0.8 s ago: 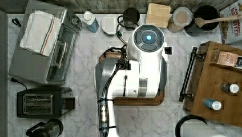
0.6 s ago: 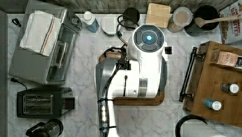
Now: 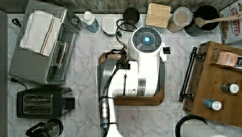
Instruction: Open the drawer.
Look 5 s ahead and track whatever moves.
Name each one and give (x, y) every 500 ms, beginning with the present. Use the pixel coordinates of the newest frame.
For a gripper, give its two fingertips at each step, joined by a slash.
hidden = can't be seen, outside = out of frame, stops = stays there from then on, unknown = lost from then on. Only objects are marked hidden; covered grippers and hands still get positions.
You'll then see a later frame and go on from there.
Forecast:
gripper: (143, 69)/(128, 57) (157, 68)/(140, 60) (182, 73)/(166, 64) (198, 73)/(182, 63) (197, 72)/(182, 64) (199, 68)/(182, 63) (197, 68)/(180, 63) (196, 69)/(180, 63) (194, 73)/(179, 67) (194, 69)/(179, 64) (189, 77)/(175, 72)

